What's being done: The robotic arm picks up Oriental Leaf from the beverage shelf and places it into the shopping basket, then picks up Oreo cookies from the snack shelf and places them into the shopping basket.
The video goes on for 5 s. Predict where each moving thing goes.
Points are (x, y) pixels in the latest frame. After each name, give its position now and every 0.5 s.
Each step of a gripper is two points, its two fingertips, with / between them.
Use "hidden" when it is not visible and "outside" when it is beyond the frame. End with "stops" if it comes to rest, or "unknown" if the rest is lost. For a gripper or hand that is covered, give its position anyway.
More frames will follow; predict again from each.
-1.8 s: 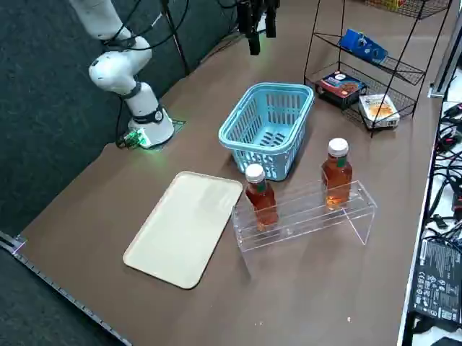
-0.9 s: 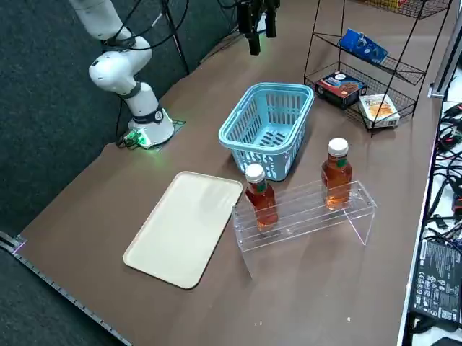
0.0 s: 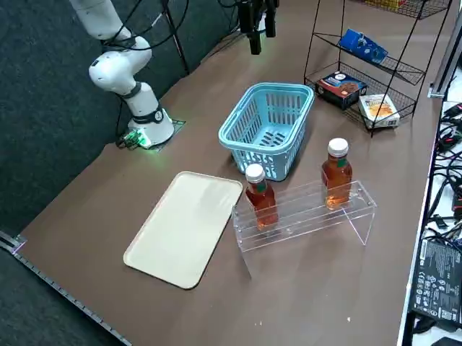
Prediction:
gripper: (256, 54)/(271, 37) (255, 58)/(265, 41) (236, 87)/(241, 67) (224, 126)/(221, 104) (244, 143)/(233, 122) (261, 160)/(248, 137) (260, 176)/(248, 151) (258, 184)/(247, 158) (263, 197)/(252, 170) (264, 202)/(253, 175) (264, 201)/(254, 176)

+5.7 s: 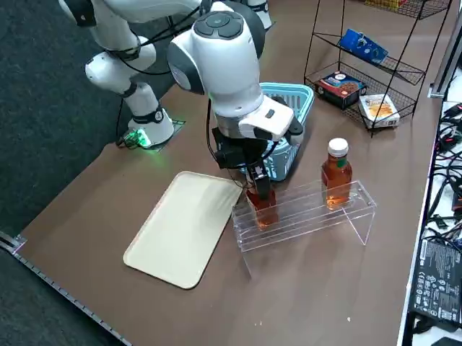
amber tea bottle with white cap: (262, 198) (257, 166) (253, 134) (248, 102) (253, 102) (257, 102) (260, 113) (262, 130) (263, 139) stops
gripper: (263, 196)/(256, 180) (261, 181)/(254, 165) (248, 135)/(242, 121) (246, 90)/(248, 77) (246, 66)/(254, 55) (252, 84)/(261, 74) (257, 110)/(265, 100) (260, 132)/(268, 121) (261, 139)/(269, 128) (260, 130)/(273, 113) (253, 91)/(268, 74)

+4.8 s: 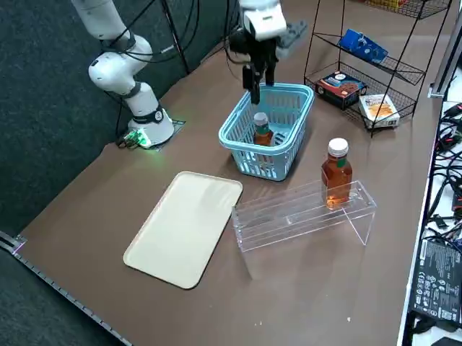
gripper: (255, 102)/(270, 85) (250, 75)/(265, 59) (259, 57)/(268, 40) (291, 35)/(288, 20) (313, 32)/(302, 18) (327, 36)/(311, 25) (338, 40)/(318, 31) (345, 47)/(326, 38) (345, 48)/(327, 39) (348, 42)/(329, 34) (349, 41)/(330, 32)

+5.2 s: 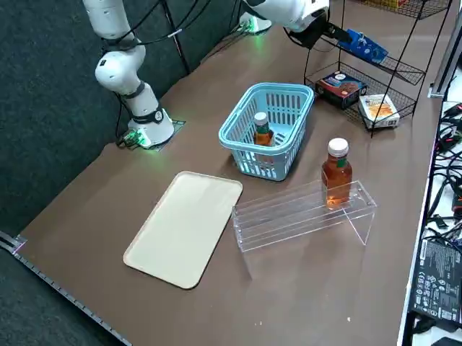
blue Oreo cookie box: (363, 46) (363, 46) (363, 46) (363, 46) (363, 46) (363, 46) (363, 46) (363, 44) (364, 37) (364, 30) (355, 25)
gripper: (350, 41)/(331, 32) (356, 43)/(336, 35) (363, 41)/(343, 33) (367, 42)/(347, 34) (367, 46)/(348, 37) (369, 46)/(349, 37) (367, 45)/(354, 39) (368, 43)/(354, 37) (373, 27)/(358, 22) (372, 24)/(357, 20) (359, 20)/(345, 16)

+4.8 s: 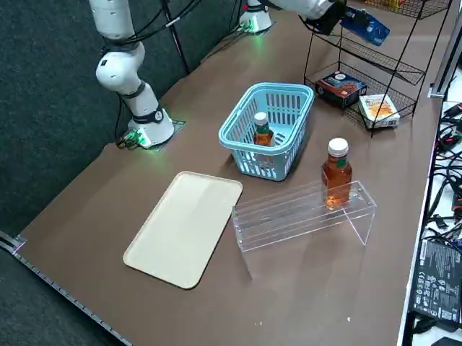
blue Oreo cookie box: (365, 26) (346, 24) (332, 26) (321, 29) (306, 33) (288, 37) (270, 42) (260, 50) (260, 61) (265, 82) (271, 102)
gripper: (367, 22)/(353, 17) (348, 21)/(335, 16) (328, 15)/(316, 10) (320, 17)/(308, 12) (305, 33)/(293, 27) (281, 36)/(272, 26) (265, 36)/(263, 26) (258, 40)/(261, 31) (261, 55)/(267, 46) (273, 78)/(278, 69) (276, 99)/(281, 90)

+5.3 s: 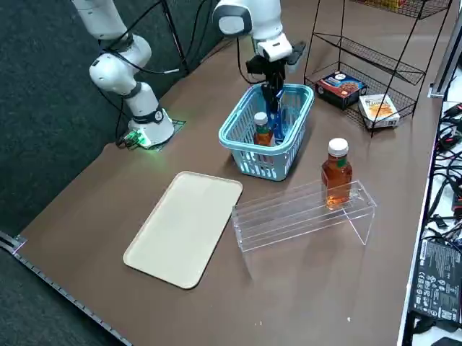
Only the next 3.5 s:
gripper: (276, 110)/(281, 101) (274, 116)/(281, 105) (273, 111)/(283, 97) (274, 89)/(285, 75) (268, 59)/(281, 46) (258, 51)/(272, 37) (242, 50)/(256, 35) (241, 52)/(255, 36)

